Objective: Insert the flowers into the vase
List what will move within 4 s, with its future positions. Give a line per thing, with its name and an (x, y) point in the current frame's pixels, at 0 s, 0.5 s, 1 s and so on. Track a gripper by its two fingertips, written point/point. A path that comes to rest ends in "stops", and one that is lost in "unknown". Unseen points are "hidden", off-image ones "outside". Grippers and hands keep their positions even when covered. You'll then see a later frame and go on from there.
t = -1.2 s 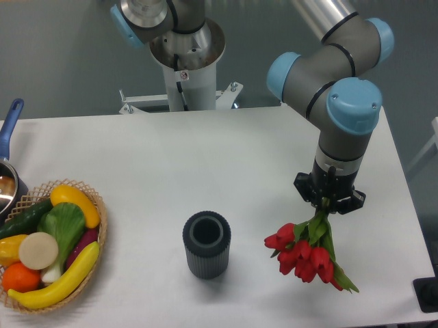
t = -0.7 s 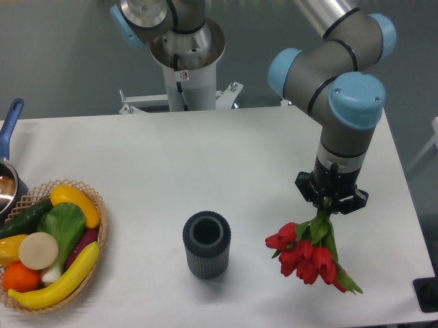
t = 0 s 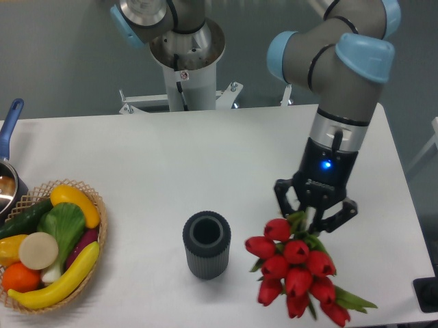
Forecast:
red tulip bouquet: (300, 266) (237, 247) (205, 220) (202, 219) (199, 219) (202, 221) (218, 231) stops
gripper: (301, 244)/(301, 244) (239, 252)/(239, 252) (199, 237)/(199, 237) (201, 226)/(201, 226) (196, 228)/(196, 228) (204, 241)/(192, 227) (232, 242)/(200, 210) (257, 235)/(222, 206) (339, 218)/(295, 202)

